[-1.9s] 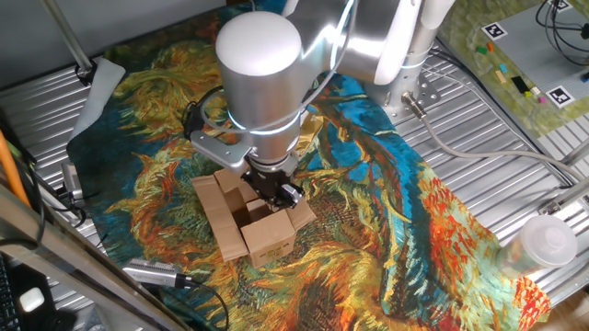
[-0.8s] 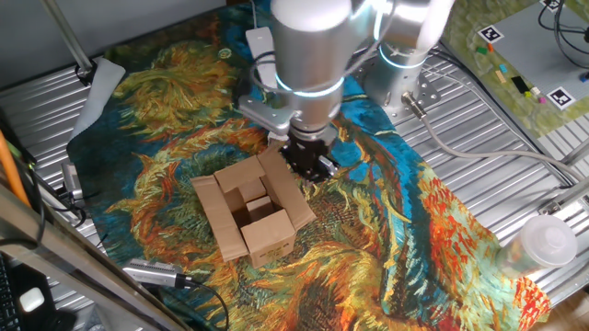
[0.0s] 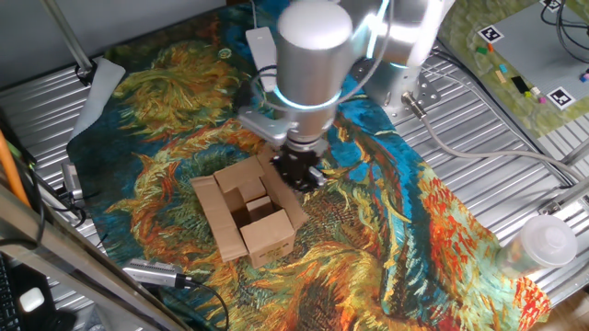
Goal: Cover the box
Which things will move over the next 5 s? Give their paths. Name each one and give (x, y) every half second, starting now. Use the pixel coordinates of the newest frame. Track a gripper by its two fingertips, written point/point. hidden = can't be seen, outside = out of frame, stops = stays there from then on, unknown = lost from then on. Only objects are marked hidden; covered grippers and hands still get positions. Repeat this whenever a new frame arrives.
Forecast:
gripper: (298, 193)/(298, 193) (276, 196)/(276, 196) (269, 200)/(269, 200) (263, 207)/(263, 207) (262, 210)/(262, 210) (262, 204)/(262, 204) (261, 201)/(261, 201) (261, 203)/(261, 203) (260, 207)/(260, 207) (261, 203)/(261, 203) (262, 198)/(262, 198)

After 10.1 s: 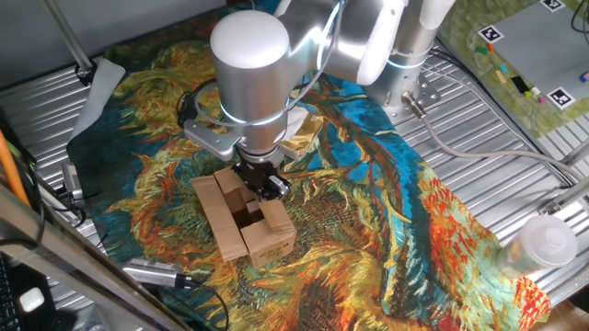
gripper: (262, 198)/(262, 198) (223, 206)/(223, 206) (184, 231)/(184, 231) (188, 229)/(188, 229) (193, 227)/(193, 227) (208, 221)/(208, 221) (219, 216)/(219, 216) (237, 212)/(237, 212) (253, 214)/(247, 211) (256, 214)/(245, 209) (261, 211)/(245, 205)

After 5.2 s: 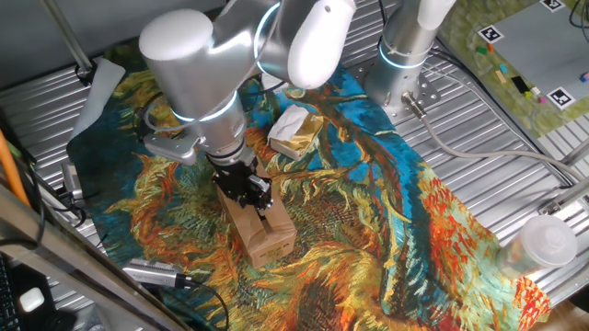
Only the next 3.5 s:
gripper: (261, 211)/(246, 205) (268, 210)/(252, 205) (268, 212)/(252, 207) (265, 216)/(251, 211) (258, 215)/(257, 214) stops

